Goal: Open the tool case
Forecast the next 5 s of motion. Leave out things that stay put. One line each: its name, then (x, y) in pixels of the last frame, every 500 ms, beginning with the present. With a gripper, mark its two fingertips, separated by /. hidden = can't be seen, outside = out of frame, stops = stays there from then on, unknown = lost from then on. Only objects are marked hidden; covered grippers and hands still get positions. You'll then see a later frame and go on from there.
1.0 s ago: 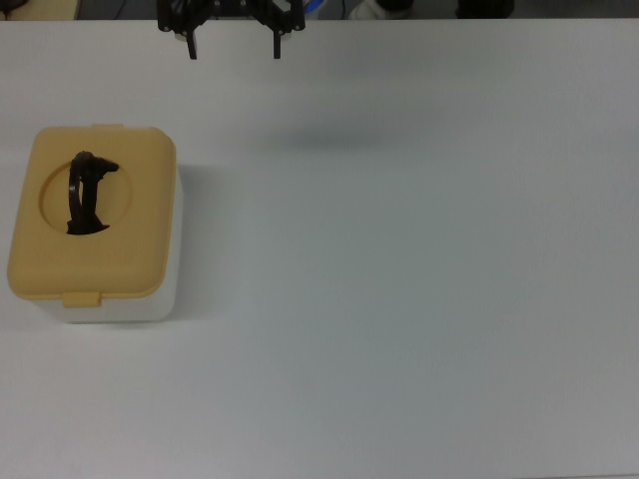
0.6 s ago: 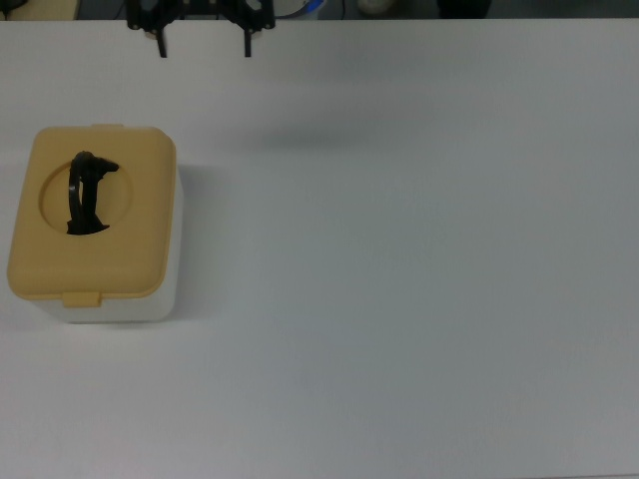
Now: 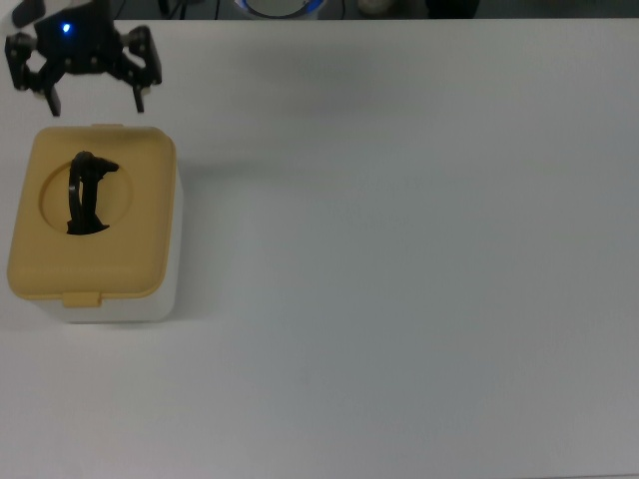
yellow tool case lid with black handle: (94, 214) (94, 214) (94, 214) (92, 214) (99, 202) (134, 182) (271, 195) (346, 192) (355, 233) (356, 254) (354, 258)
gripper: (60, 112)/(137, 111) (48, 159)/(123, 159) (68, 192)/(117, 194) (66, 191)/(76, 191) (68, 182)/(78, 182) (103, 153)/(114, 153) (250, 172)/(260, 170) (348, 174)/(356, 173) (354, 214)/(362, 213) (357, 241)/(365, 241) (344, 244)/(367, 244)

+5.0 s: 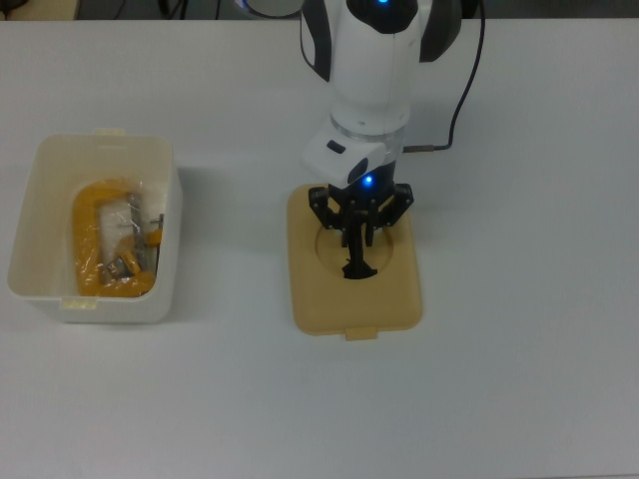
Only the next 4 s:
gripper: (347, 245)/(368, 244) (278, 193)/(338, 198) (220, 74)/(296, 85) (186, 20)/(265, 31) (176, 25)/(253, 32) (179, 26)/(255, 32) (185, 30)/(261, 36) (187, 35)/(262, 40) (187, 38)/(262, 44)

